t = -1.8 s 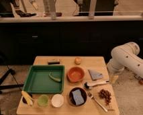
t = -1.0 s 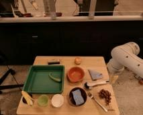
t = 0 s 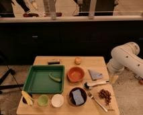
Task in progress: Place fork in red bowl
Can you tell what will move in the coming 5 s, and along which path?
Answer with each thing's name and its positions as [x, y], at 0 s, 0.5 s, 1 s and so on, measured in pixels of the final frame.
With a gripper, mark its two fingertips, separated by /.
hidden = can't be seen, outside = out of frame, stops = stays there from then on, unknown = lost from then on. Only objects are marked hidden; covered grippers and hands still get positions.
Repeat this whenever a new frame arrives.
robot's right gripper: [111, 83]/[106, 67] [111, 83]/[106, 67] [111, 83]/[106, 67] [111, 83]/[106, 67] [112, 90]/[110, 73] [107, 95]/[104, 77] [101, 96]/[97, 79] [101, 96]/[98, 79] [102, 100]/[98, 83] [102, 106]/[98, 89] [100, 108]/[96, 91]

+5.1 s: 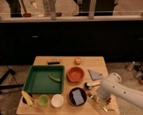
metal fork: [97, 102] [97, 102] [97, 102] [97, 102] [97, 102] [97, 102] [97, 102] [97, 102] [98, 104] stops
robot's right gripper: [99, 108]/[96, 91] [99, 108]/[95, 91] [99, 110]/[96, 93] [99, 111]/[96, 94] [99, 111]/[96, 94] [98, 112]/[95, 95] [99, 112]/[96, 95] [97, 108]/[96, 99] [97, 104]/[97, 103] stops

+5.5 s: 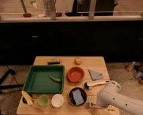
metal fork: [98, 105] [100, 102] [104, 99] [102, 97] [97, 96] [93, 95] [93, 95] [91, 86] [89, 80] [85, 74] [84, 72]
robot's right gripper: [97, 105]/[97, 103] [99, 102]/[99, 101] [104, 100]/[104, 98] [102, 97]/[102, 96] [94, 95]/[94, 94] [93, 95]/[93, 94] [93, 95]/[93, 94] [91, 87]/[90, 86] [88, 79]/[87, 78] [84, 75]/[84, 74] [83, 72]/[82, 71]

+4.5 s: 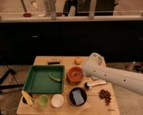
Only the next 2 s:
metal fork: [85, 74] [84, 72] stops
robot's right gripper: [84, 75]/[84, 74] [83, 72]/[82, 71] [83, 72]/[83, 71] [82, 72]/[82, 71] [78, 69]/[78, 68]

